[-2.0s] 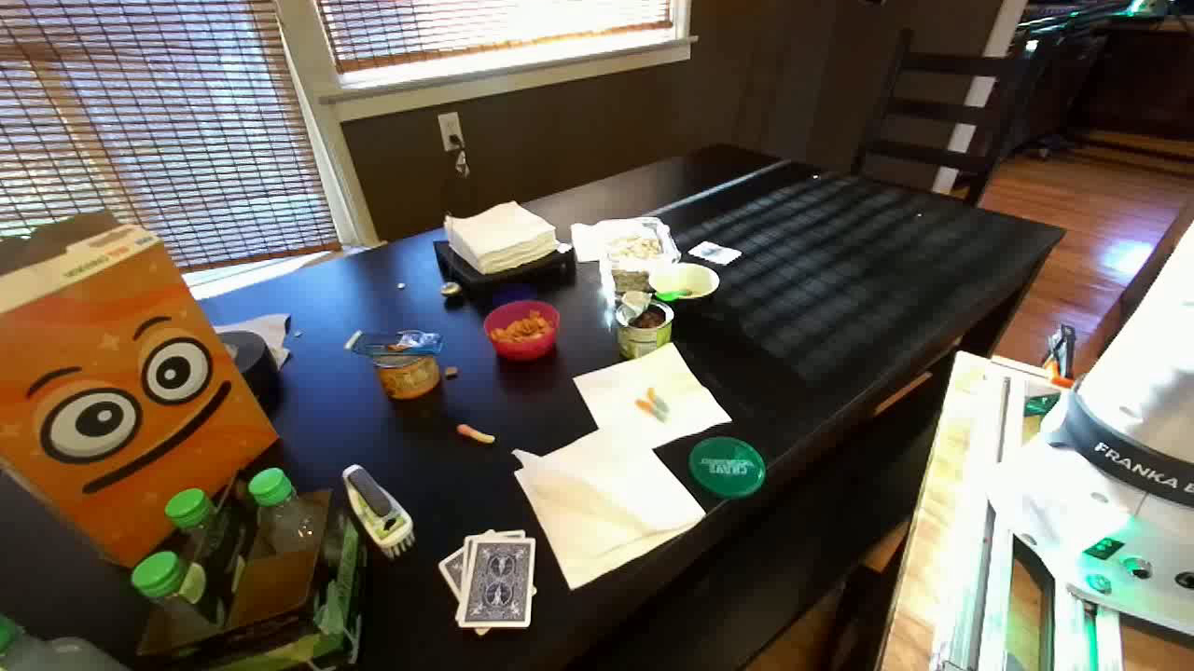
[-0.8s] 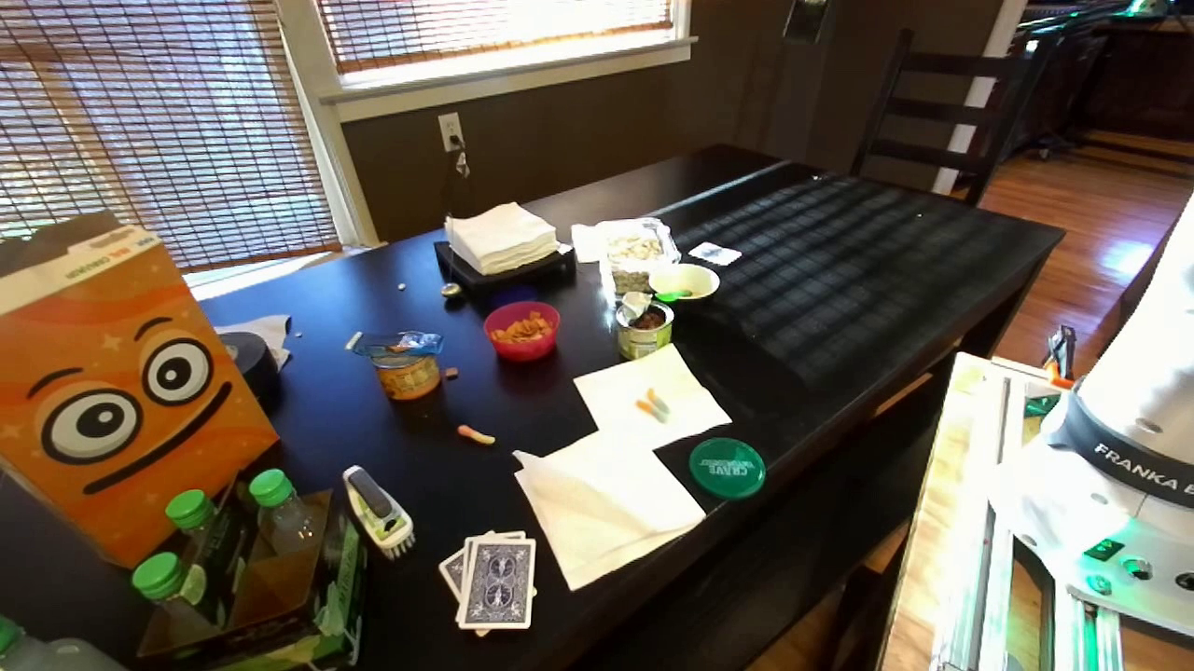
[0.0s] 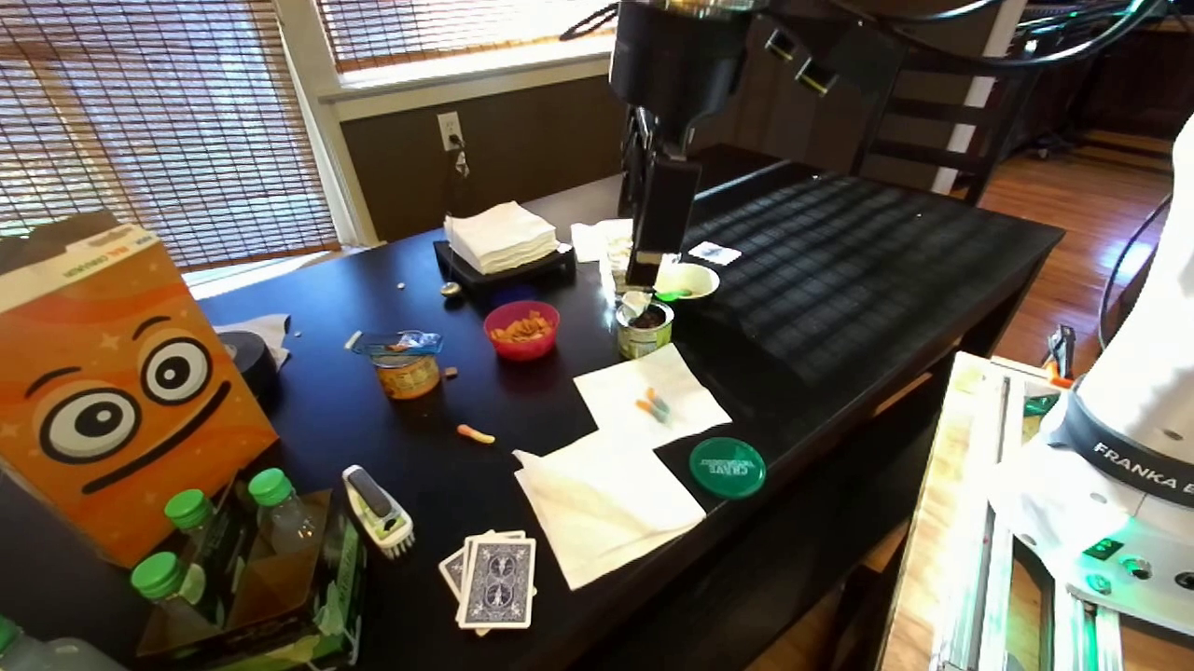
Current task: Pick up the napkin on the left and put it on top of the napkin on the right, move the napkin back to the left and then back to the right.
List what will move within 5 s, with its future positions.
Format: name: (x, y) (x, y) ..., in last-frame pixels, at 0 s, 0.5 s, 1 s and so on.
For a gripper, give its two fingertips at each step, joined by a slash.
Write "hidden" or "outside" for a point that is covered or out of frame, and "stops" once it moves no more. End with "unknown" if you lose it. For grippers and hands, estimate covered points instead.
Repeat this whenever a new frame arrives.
white paper napkin: (604, 503) (604, 503) (604, 503) (604, 503) (604, 503) (604, 503) (604, 503) (604, 503) (601, 502) (595, 491) (592, 450)
gripper: (628, 213)/(636, 275) (618, 225)/(628, 290) (578, 389)/(603, 477) (588, 391)/(610, 477) (624, 461)/(638, 539) (607, 483)/(612, 557) (604, 467)/(605, 535) (595, 483)/(595, 552) (590, 498)/(589, 553) (583, 500)/(582, 532) (591, 449)/(588, 476)

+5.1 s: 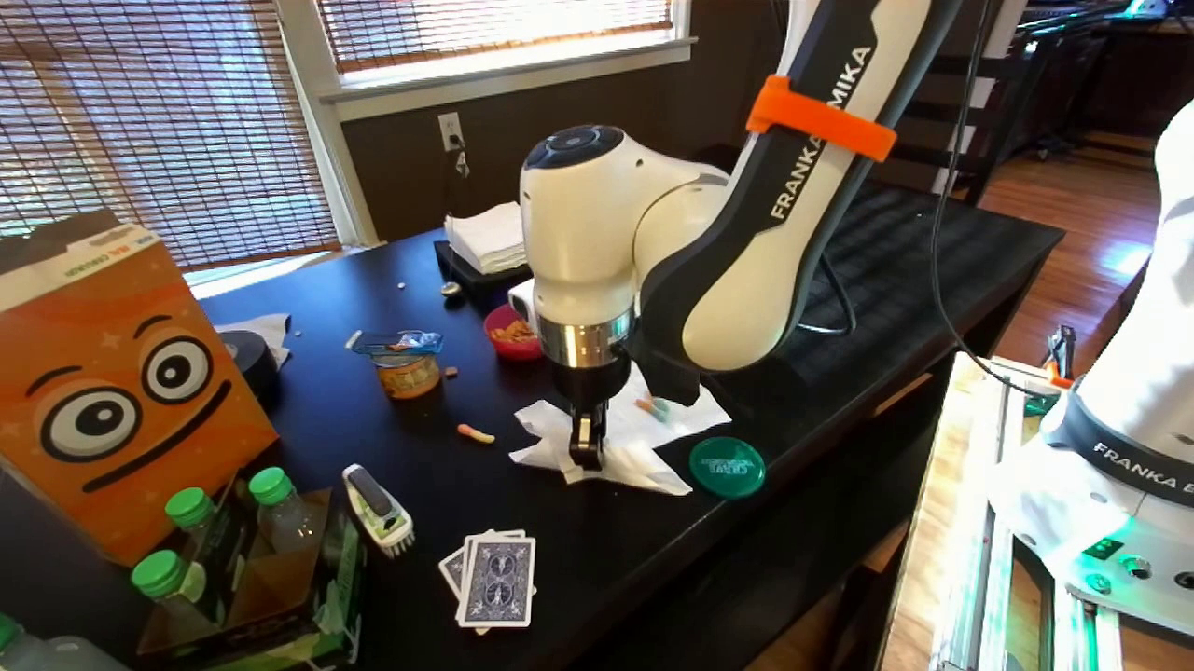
white paper napkin: (591, 444) (601, 456) (601, 470) (601, 471) (602, 473) (603, 473) (601, 473) (593, 469) (586, 463) (592, 435) (629, 396)
gripper: (593, 442)/(590, 468) (615, 392)/(610, 415) (620, 379)/(613, 416) (609, 396)/(602, 461) (619, 404)/(614, 465) (615, 412)/(609, 470) (601, 436)/(598, 495) (585, 453)/(584, 503) (576, 465)/(576, 484) (582, 436)/(582, 437) (624, 391)/(622, 398)

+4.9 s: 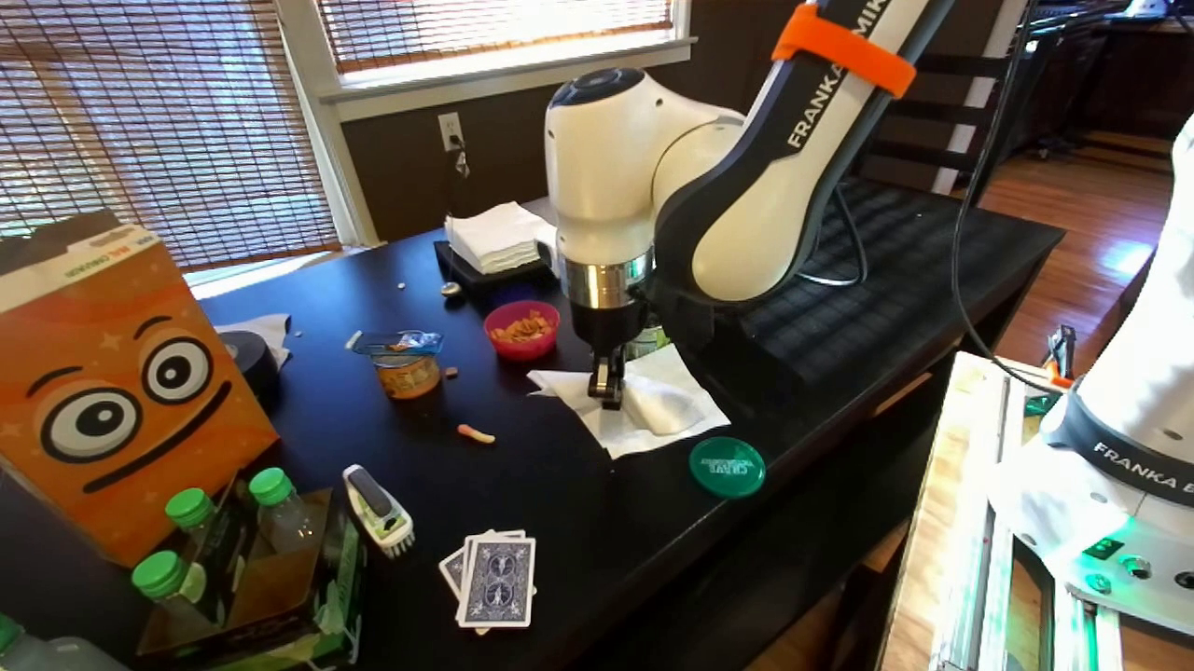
white paper napkin: (616, 399) (665, 387) (675, 417) (675, 417) (670, 415) (665, 412) (660, 410) (659, 410) (658, 409) (657, 402) (656, 384)
gripper: (610, 400)/(609, 405) (656, 382)/(654, 388) (675, 376)/(666, 401) (664, 379)/(651, 414) (654, 373)/(641, 409) (648, 391)/(638, 421) (640, 398)/(634, 414) (638, 399)/(634, 410) (633, 392)/(628, 407) (627, 393)/(626, 394) (623, 362)/(623, 363)

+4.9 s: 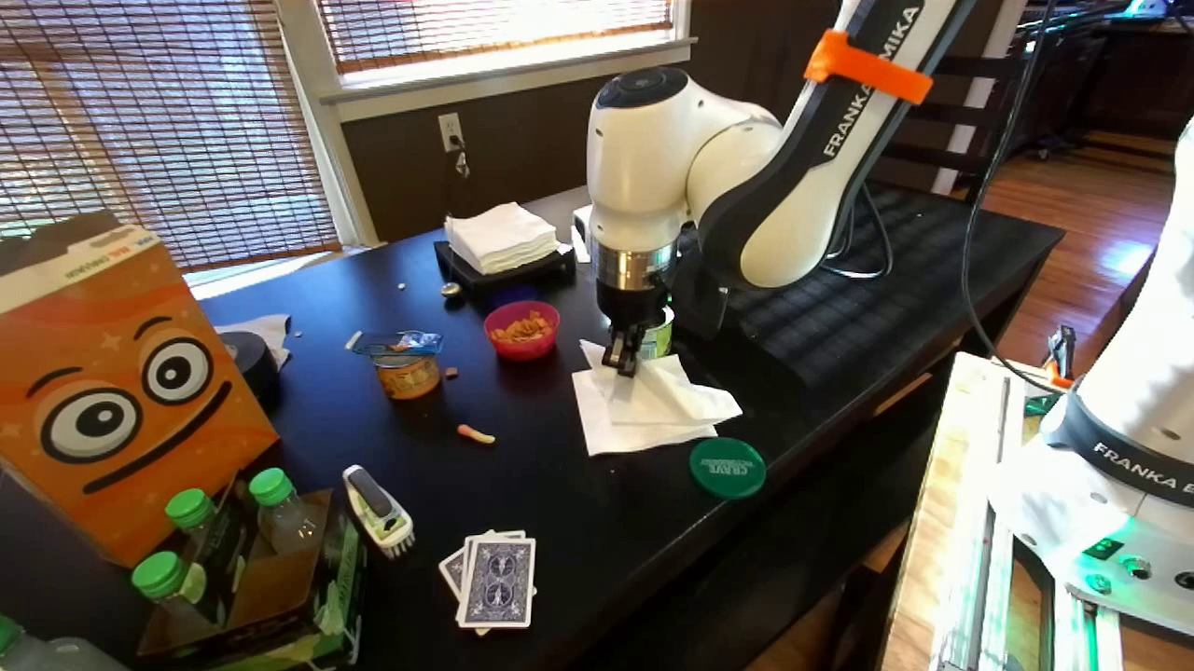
white paper napkin: (657, 390) (650, 350) (656, 374) (657, 402) (653, 415) (650, 417) (649, 417) (642, 414) (642, 401) stops
gripper: (624, 369)/(624, 370) (620, 323)/(619, 324) (634, 343)/(633, 343) (631, 371)/(626, 379) (644, 368)/(619, 399) (657, 387)/(623, 433) (651, 410)/(635, 431) (636, 398)/(635, 398) (642, 368)/(642, 368) (652, 357)/(652, 358) (658, 356)/(640, 379)

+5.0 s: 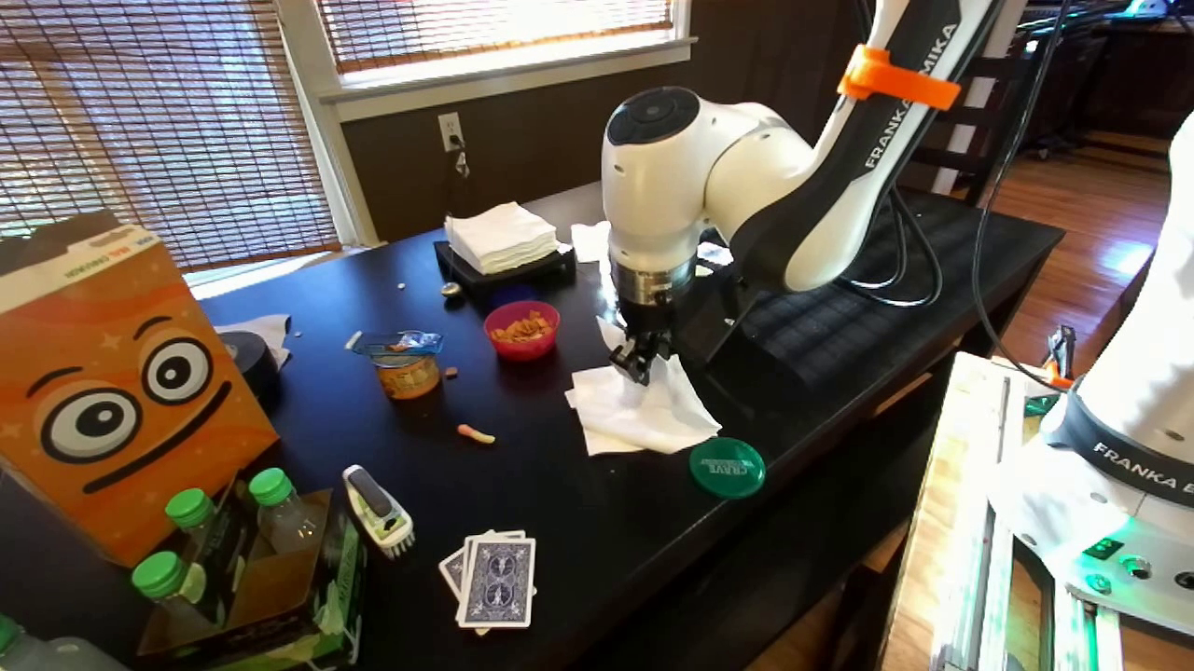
white paper napkin: (645, 399) (644, 401) (641, 402) (636, 401) (635, 398) (635, 395) (631, 390) (617, 379) (603, 369) (567, 370) (522, 390)
gripper: (658, 356)/(640, 379) (668, 388)/(636, 435) (664, 397)/(634, 440) (664, 387)/(631, 431) (659, 382)/(631, 418) (646, 395)/(636, 409) (640, 398)/(637, 402) (628, 381)/(626, 382) (614, 359)/(613, 360) (584, 360)/(583, 361) (543, 385)/(541, 386)

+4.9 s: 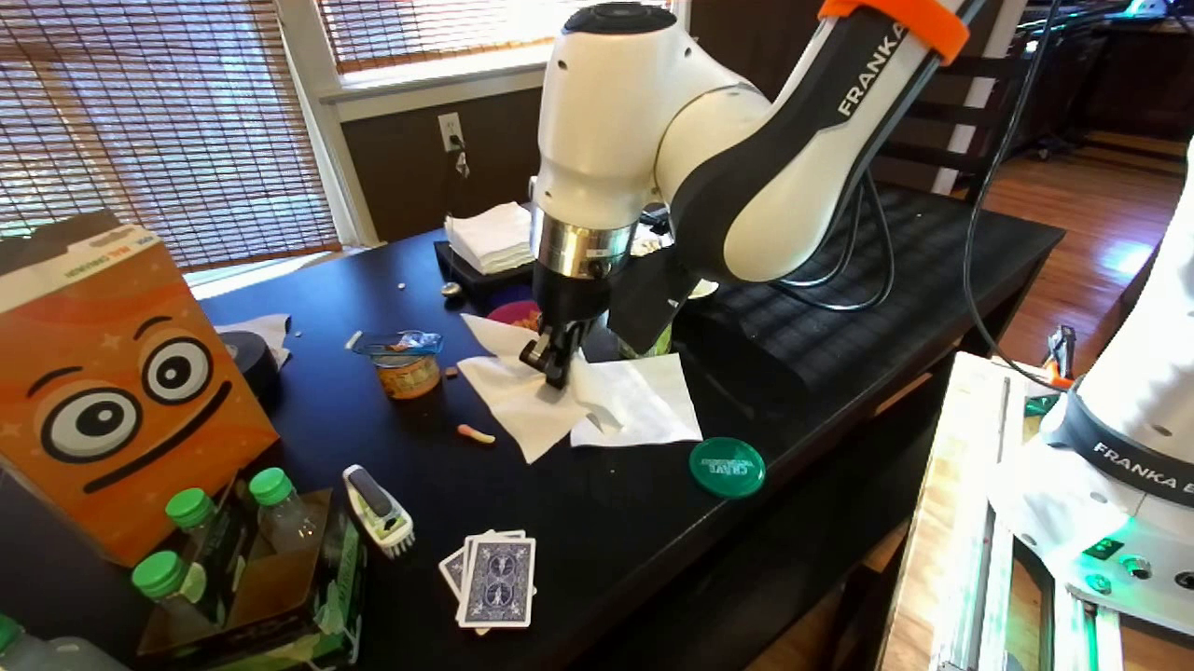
white paper napkin: (532, 388) (496, 396) (471, 420) (474, 465) (474, 466) (474, 466) (474, 467) (473, 471) (469, 475) (461, 462) (450, 439)
gripper: (553, 380)/(552, 382) (514, 390)/(513, 392) (482, 389)/(478, 395) (470, 392)/(470, 392) (477, 390)/(469, 401) (497, 406)/(474, 447) (503, 414)/(477, 463) (497, 441)/(487, 462) (494, 451)/(493, 451) (481, 420)/(481, 421) (469, 377)/(469, 378)

